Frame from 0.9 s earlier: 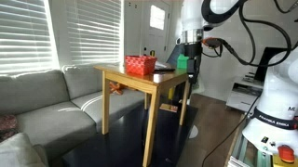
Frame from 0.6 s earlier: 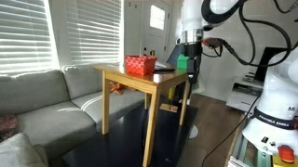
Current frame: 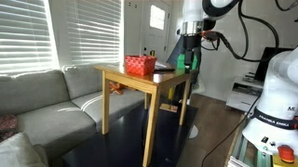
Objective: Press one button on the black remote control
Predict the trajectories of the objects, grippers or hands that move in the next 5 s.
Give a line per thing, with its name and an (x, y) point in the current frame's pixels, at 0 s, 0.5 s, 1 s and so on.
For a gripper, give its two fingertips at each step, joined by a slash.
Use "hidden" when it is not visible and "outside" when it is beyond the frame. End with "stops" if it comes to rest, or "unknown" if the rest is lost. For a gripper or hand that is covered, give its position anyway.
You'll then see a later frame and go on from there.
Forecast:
gripper: (189, 69)/(187, 73) (181, 59)/(179, 61) (173, 58)/(173, 58) (166, 61)/(166, 61) (163, 62)/(163, 62) (164, 63)/(164, 63) (163, 65)/(163, 65) (162, 66)/(162, 66) stops

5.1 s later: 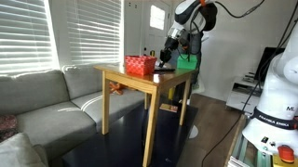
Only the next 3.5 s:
gripper: (160, 68)/(160, 68) (160, 68)/(160, 68) (160, 68)/(160, 68) (160, 68)/(160, 68) (160, 68)/(160, 68) (159, 61)/(159, 61) (168, 56)/(167, 55) (178, 47)/(175, 46)

